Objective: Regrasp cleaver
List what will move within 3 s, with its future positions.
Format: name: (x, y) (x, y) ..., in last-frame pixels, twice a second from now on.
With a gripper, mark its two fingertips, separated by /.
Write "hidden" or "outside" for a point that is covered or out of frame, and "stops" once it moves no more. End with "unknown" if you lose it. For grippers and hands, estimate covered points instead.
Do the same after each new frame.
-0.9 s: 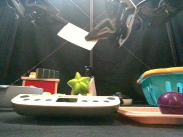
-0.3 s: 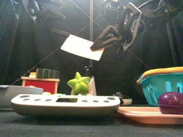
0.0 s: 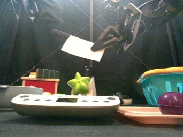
toy cleaver with white blade and black handle: (80, 46) (80, 45) (81, 37) (81, 37) (81, 38) (82, 42) (81, 45)
left gripper: (62, 11)/(63, 22) outside (55, 8)/(61, 17) (56, 18)/(62, 28) (58, 24)/(61, 30) (59, 27)/(60, 30) (60, 29)/(60, 33)
right gripper: (91, 49)/(93, 50) (91, 47)/(92, 49) (92, 40)/(93, 41) (92, 40)/(93, 41) (92, 40)/(93, 42) (92, 45)/(94, 46) (92, 48)/(93, 49)

